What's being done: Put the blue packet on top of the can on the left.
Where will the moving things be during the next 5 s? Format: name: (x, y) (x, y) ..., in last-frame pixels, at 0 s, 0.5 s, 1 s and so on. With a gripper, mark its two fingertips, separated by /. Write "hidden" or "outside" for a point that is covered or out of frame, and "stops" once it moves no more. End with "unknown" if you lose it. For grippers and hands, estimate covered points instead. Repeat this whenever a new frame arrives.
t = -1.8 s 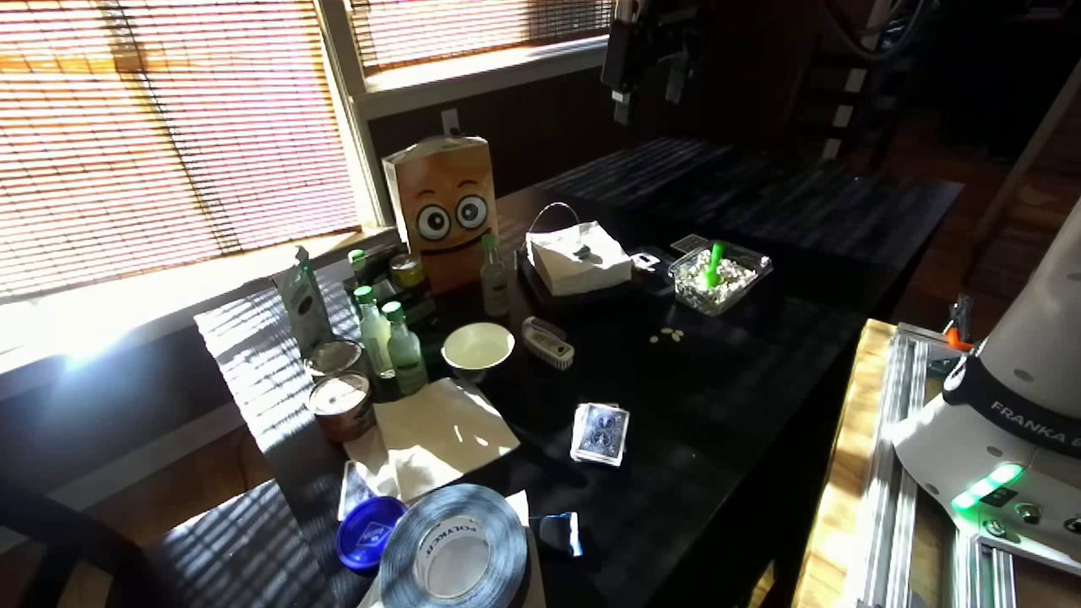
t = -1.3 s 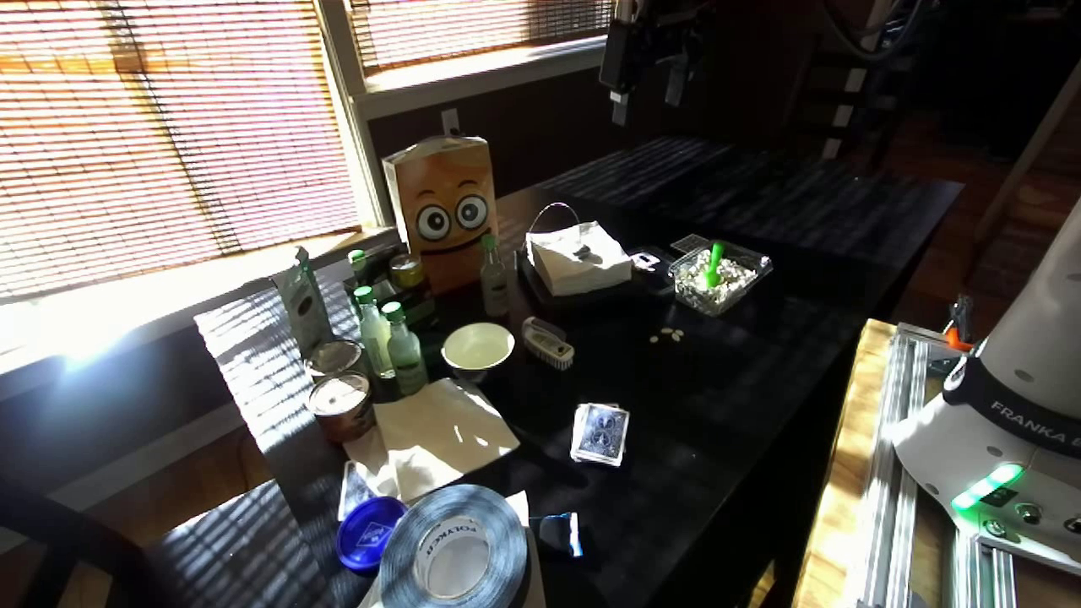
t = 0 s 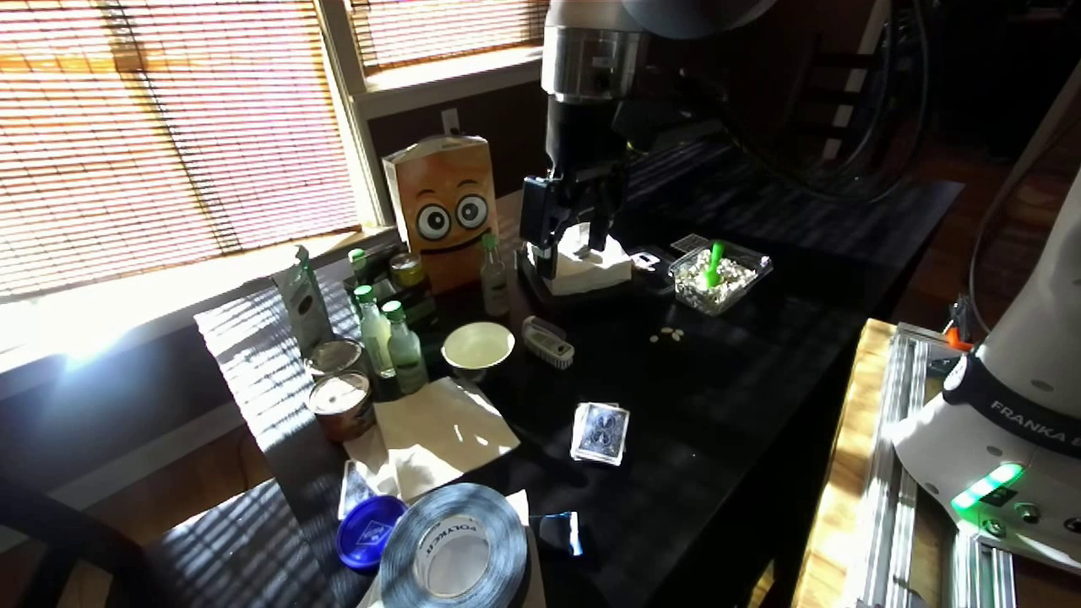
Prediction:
blue snack packet: (557, 534) (557, 534) (557, 534) (557, 534) (557, 534) (557, 534) (557, 534) (555, 531) (551, 526) (547, 521) (545, 468)
gripper: (593, 250)/(547, 274) (596, 349)/(562, 370) (636, 468)/(607, 496) (634, 487)/(611, 515) (613, 492)/(570, 507) (583, 514)/(550, 523) (592, 521)/(562, 529) (586, 521)/(568, 526) (569, 521)/(568, 521) (565, 509)/(565, 509) (566, 426)/(565, 426)

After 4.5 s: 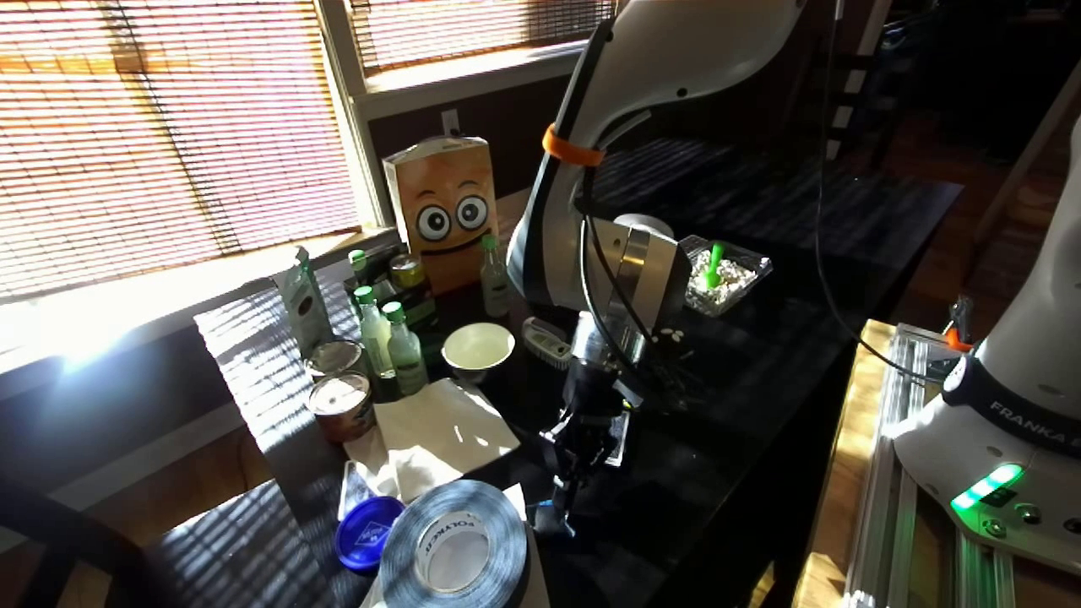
blue snack packet: (547, 520) (545, 464) (542, 409) (519, 396) (483, 380) (424, 359) (379, 389) (357, 345) (343, 300) (316, 294) (313, 292)
roll of grey duct tape: (454, 549) (460, 540) (466, 530) stops
white paper napkin: (459, 574) (468, 566) (476, 557) stops
gripper: (564, 505)/(564, 505) (566, 421)/(566, 421) (570, 402)/(570, 402) (549, 387)/(548, 387) (516, 370)/(516, 370) (455, 344)/(455, 344) (405, 378)/(404, 378) (374, 335)/(373, 334) (365, 251)/(364, 251) (325, 280)/(324, 280) (329, 272)/(329, 271)

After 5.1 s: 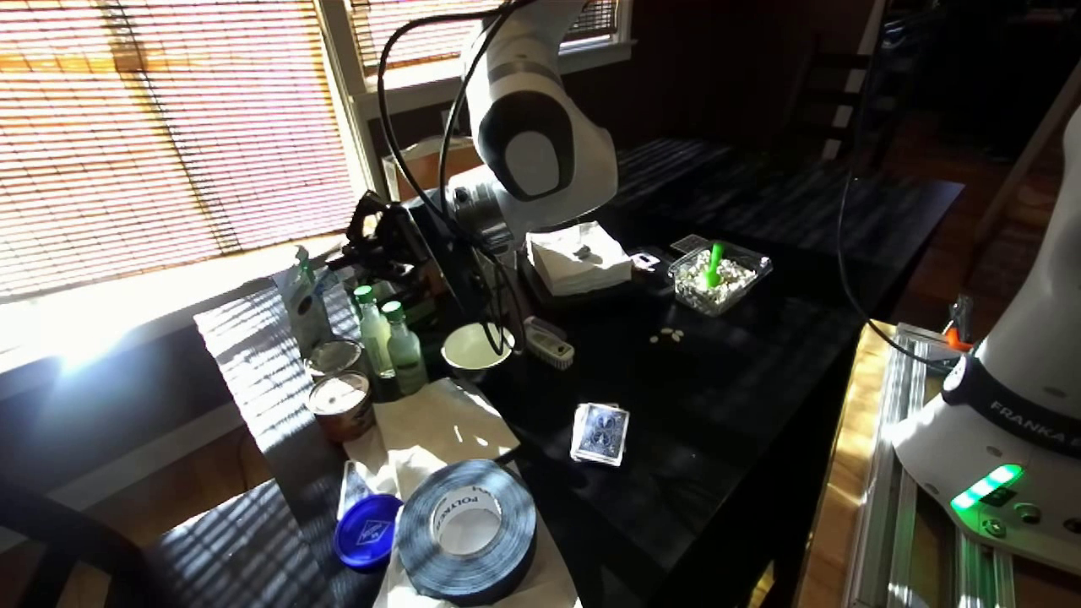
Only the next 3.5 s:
blue snack packet: (314, 291) (309, 324) (306, 360) (312, 387) (330, 387) (333, 404) stops
gripper: (333, 266)/(333, 266) (324, 320)/(323, 320) (313, 349)/(312, 349) (324, 387)/(324, 387) (357, 364)/(357, 364) (363, 420)/(357, 417) (378, 388)/(344, 368) (384, 351)/(330, 313)

